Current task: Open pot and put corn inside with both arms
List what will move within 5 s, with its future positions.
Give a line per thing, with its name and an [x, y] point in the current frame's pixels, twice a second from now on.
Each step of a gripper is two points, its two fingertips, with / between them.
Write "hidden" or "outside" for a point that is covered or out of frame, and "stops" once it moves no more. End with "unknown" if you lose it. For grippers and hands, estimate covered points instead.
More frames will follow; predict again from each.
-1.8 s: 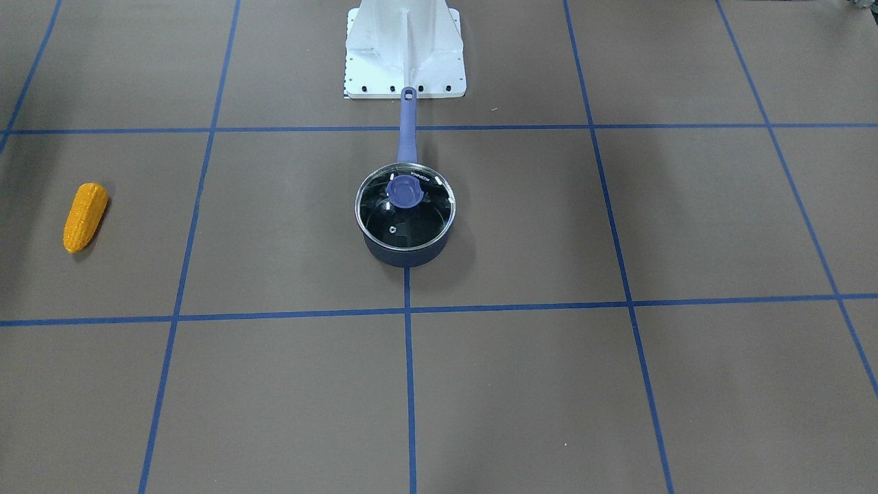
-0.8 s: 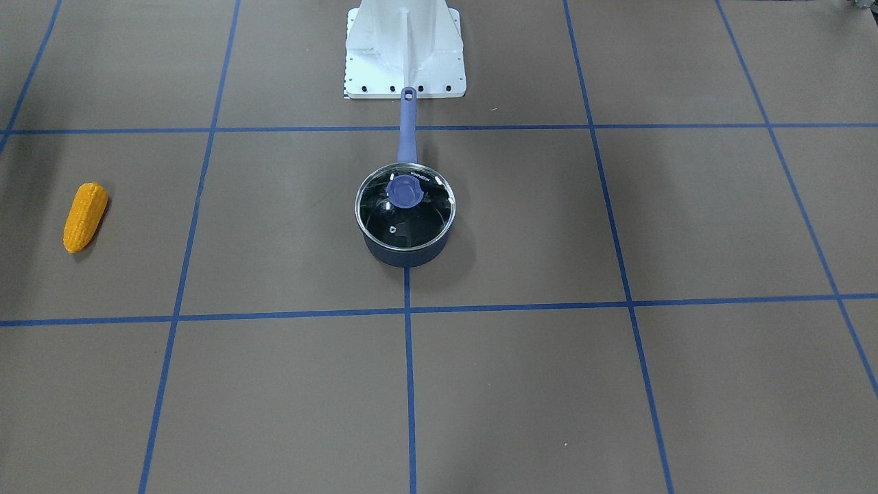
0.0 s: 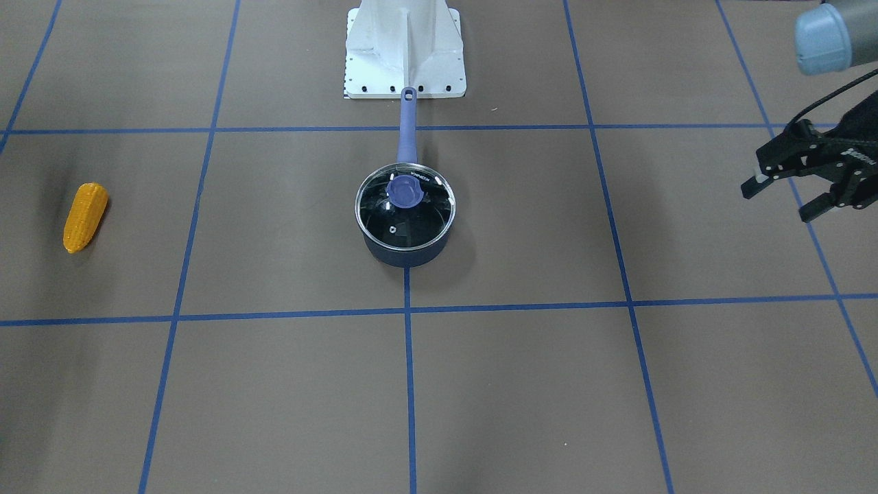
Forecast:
yellow corn cob: [85, 217] [85, 217] [85, 217] [85, 217] [85, 217] [85, 217] [84, 218] [83, 219] [80, 221] [75, 224] [69, 227]
robot's left gripper: [801, 217]/[746, 195] [668, 188]/[611, 172] [560, 155]/[503, 144] [502, 150]/[446, 142] [466, 159]/[411, 154] [450, 171]/[394, 168] [445, 179]/[389, 177] [444, 186]/[389, 185] [436, 190]/[384, 189] [430, 194]/[379, 192] [418, 198]/[383, 197]
robot's right gripper: outside [61, 229]/[10, 229] [90, 214]/[40, 216] [105, 213]/[56, 216] [101, 209]/[52, 211] [102, 208]/[57, 211] [104, 211]/[64, 214] [102, 211]/[84, 213] [85, 216]/[68, 218] [79, 219]/[62, 222] [77, 221]/[60, 223]

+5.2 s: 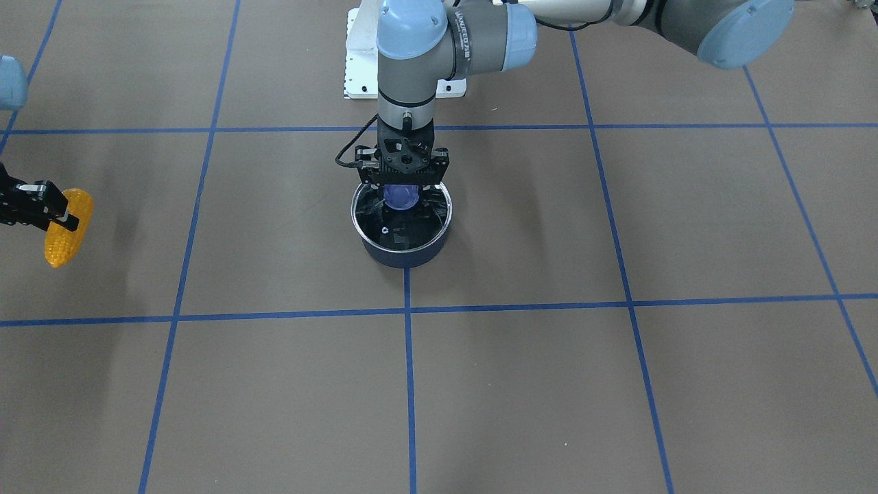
yellow corn cob: [67, 228] [103, 235] [138, 242] [174, 248] [252, 230] [324, 213] [345, 204] [352, 202] [357, 201] [362, 199] [366, 201]
glass lid with blue knob: [401, 209] [462, 214] [523, 219] [584, 224] [642, 242] [694, 257] [704, 253] [706, 254] [710, 257] stops
robot's left gripper: [417, 198]/[383, 197] [420, 188]/[385, 186] [503, 193]/[467, 187] [603, 214]/[567, 205] [680, 239]/[646, 228] [716, 253]/[685, 242] [724, 247]/[694, 237] [726, 248]/[696, 238] [728, 251]/[699, 241] [733, 256]/[702, 247] [736, 257]/[701, 247]
robot's right gripper: [77, 222]/[60, 224] [81, 224]/[64, 227] [119, 239]/[101, 240] [182, 247]/[164, 246] [272, 231]/[253, 229] [337, 207]/[318, 206] [355, 201]/[336, 200] [361, 199]/[342, 199] [370, 197]/[352, 196] stops

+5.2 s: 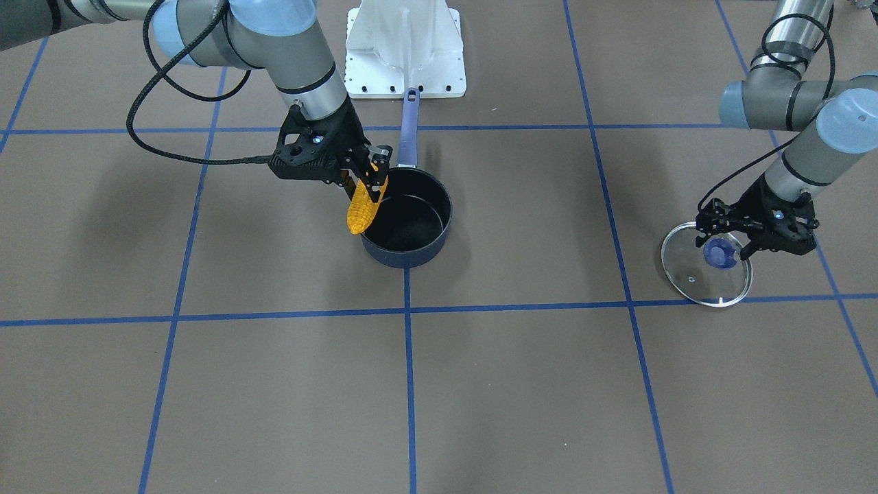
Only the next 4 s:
yellow corn cob: [366, 202] [379, 209] [391, 216] [403, 222] stops
robot's left gripper: [737, 257]/[700, 246] [738, 253]/[693, 238] [733, 248]/[688, 232] [741, 247]/[696, 229] [796, 248]/[748, 230] outside/[862, 229] outside outside outside
robot's right gripper: [376, 199]/[358, 198] [395, 204]/[377, 202] [409, 199]/[387, 197] [394, 210]/[345, 208] [257, 265]/[194, 269] [67, 325]/outside outside outside outside

